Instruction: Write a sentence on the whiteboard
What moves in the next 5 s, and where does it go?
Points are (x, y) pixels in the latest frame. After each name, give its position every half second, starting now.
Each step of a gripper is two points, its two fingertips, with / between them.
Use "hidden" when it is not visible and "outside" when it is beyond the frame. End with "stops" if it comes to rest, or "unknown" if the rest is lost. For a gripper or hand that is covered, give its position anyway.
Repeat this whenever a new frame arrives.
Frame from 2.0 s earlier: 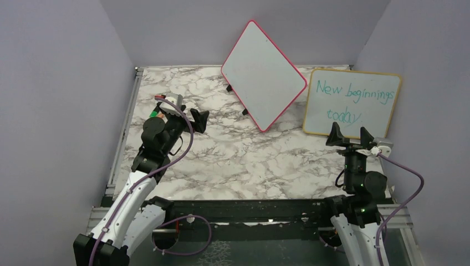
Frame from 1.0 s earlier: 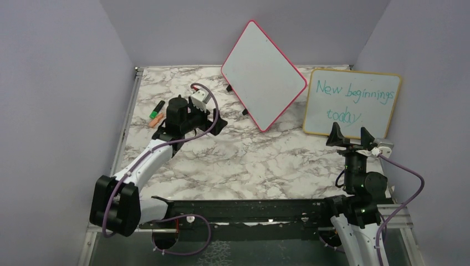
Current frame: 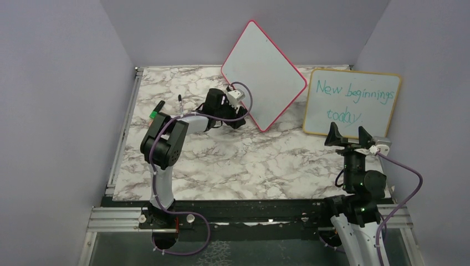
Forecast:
red-framed whiteboard: (262, 76) (262, 76) (261, 77) (257, 84) (248, 96) (246, 105) (249, 106) (250, 106) (250, 106) (250, 107) (252, 112)
robot's left gripper: (237, 115)/(245, 121) (243, 111)/(248, 115) (246, 113)/(247, 114) (245, 122)/(246, 124) (243, 139)/(245, 139) (257, 146)/(259, 146) (263, 147)/(276, 148) (233, 144)/(250, 145) (220, 145)/(230, 145) (230, 147)/(230, 147) (238, 157)/(239, 157)

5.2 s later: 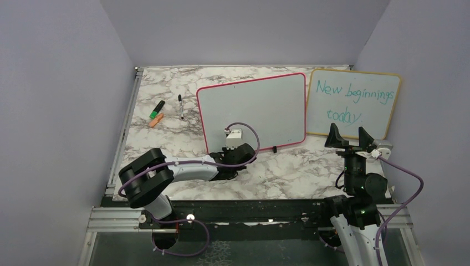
white marker pen: (181, 107) (181, 107) (181, 107) (181, 107) (181, 107) (181, 108) (181, 110) (181, 110) (179, 99) (191, 95) (220, 104)
black marker cap: (180, 98) (180, 98) (180, 98) (180, 98) hidden hidden hidden hidden (172, 81) (185, 81) (215, 90)
robot's left gripper: (238, 159)/(241, 159) (230, 148)/(248, 149) (191, 111)/(214, 108) (162, 96)/(180, 89) (176, 106)/(187, 103) (179, 108)/(184, 107) (179, 107)/(181, 106) (180, 111)/(180, 111) (178, 93)/(178, 93) (184, 92)/(184, 92) (225, 106)/(225, 106)
robot's right gripper: (334, 123)/(360, 125) (334, 123)/(359, 125) (330, 122)/(356, 124) (329, 122)/(355, 124) (329, 122)/(354, 124) (328, 122)/(354, 124) (323, 122)/(348, 123) (320, 117)/(344, 119) (317, 118)/(339, 122) (294, 110)/(311, 109) (265, 112)/(279, 107)

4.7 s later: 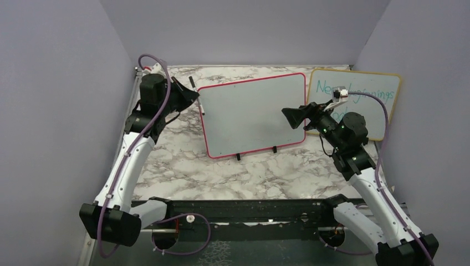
white marker pen: (198, 96) (231, 109) (242, 109) (246, 107) (246, 110) (247, 115) (249, 120) (251, 133) (250, 143) (249, 145) (247, 146)
black marker cap: (192, 82) (227, 95) (234, 96) (238, 94) (237, 98) (236, 105) (236, 112) (237, 128) hidden hidden hidden
robot's left gripper: (197, 94)/(197, 94) (231, 107)/(232, 107) (241, 106)/(241, 106) (246, 105)/(246, 105) (247, 108)/(247, 108) (233, 115)/(240, 109) (210, 111)/(232, 121) (225, 122)/(235, 144) (239, 137)/(241, 155) (240, 143)/(240, 149) (239, 146)/(239, 148)
robot's right gripper: (283, 109)/(299, 106) (262, 112)/(277, 108) (249, 116)/(261, 111) (246, 114)/(252, 111) (248, 113)/(250, 113) (250, 116)/(251, 116) (249, 121)/(251, 120) (253, 137)/(254, 136) (252, 145)/(253, 143) (251, 148)/(252, 146) (248, 150)/(250, 145)

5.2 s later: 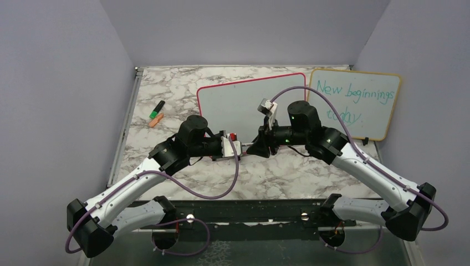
white marker pen: (245, 145) (243, 145) (244, 146) (244, 146) (243, 147) (243, 148) (244, 148) (246, 146) (258, 149) (275, 137) (288, 130)
robot's left gripper: (239, 145)/(239, 147) (240, 146)/(240, 148) (240, 146)/(240, 148) (240, 147)/(240, 149) (240, 147)/(240, 149) (239, 147)/(239, 149) (239, 147)/(239, 149) (240, 146)/(240, 148) (235, 142)/(235, 144) (236, 146)/(236, 147) (252, 164)/(252, 166)
robot's right gripper: (247, 151)/(250, 145) (246, 150)/(249, 145) (246, 148)/(249, 143) (247, 146)/(248, 143) (245, 147)/(247, 144) (246, 148)/(247, 145) (246, 149)/(248, 146) (248, 146)/(249, 144) (259, 148)/(260, 146) (274, 136)/(276, 135) (290, 128)/(292, 127)

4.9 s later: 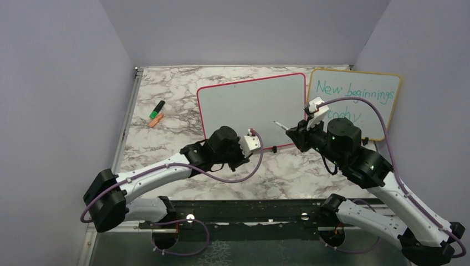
white marker pen: (287, 130) (290, 129) (291, 129) (290, 129) (287, 125) (281, 115) (273, 107) (274, 106) (271, 108) (268, 111) (265, 113)
robot's left gripper: (249, 159)/(249, 160) (252, 172)/(253, 173) (250, 174)/(253, 178) (245, 155)/(257, 170) (230, 118)/(251, 132) (201, 82)/(226, 90) (182, 78)/(203, 80) (195, 83)/(207, 85) (205, 90)/(209, 93) (201, 99)/(202, 100) (199, 106)/(199, 106)
robot's right gripper: (288, 130)/(290, 129) (290, 128)/(292, 127) (291, 129)/(293, 128) (291, 128)/(293, 127) (287, 125)/(289, 124) (280, 115)/(283, 114) (272, 106)/(274, 104) (274, 105)/(276, 104) (269, 108)/(272, 107) (267, 111)/(269, 109) (263, 113)/(265, 112)

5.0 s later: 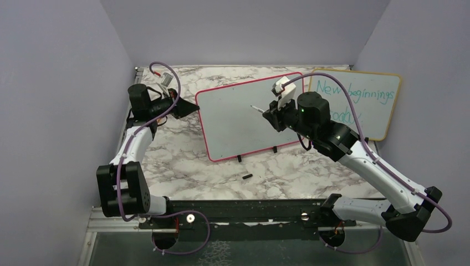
white marker pen: (265, 113) (264, 114) (264, 115) (260, 118) (255, 122) (249, 127) (242, 131) (228, 130) (220, 130) hidden hidden
robot's right gripper: (263, 113)/(265, 112) (262, 114)/(264, 113) (262, 115)/(264, 113) (261, 115)/(263, 114) (259, 118)/(261, 116) (249, 127)/(251, 126) (240, 133)/(242, 131) (228, 135)/(230, 133) (218, 132)/(220, 130) (216, 128)/(218, 127) (211, 128)/(213, 126)

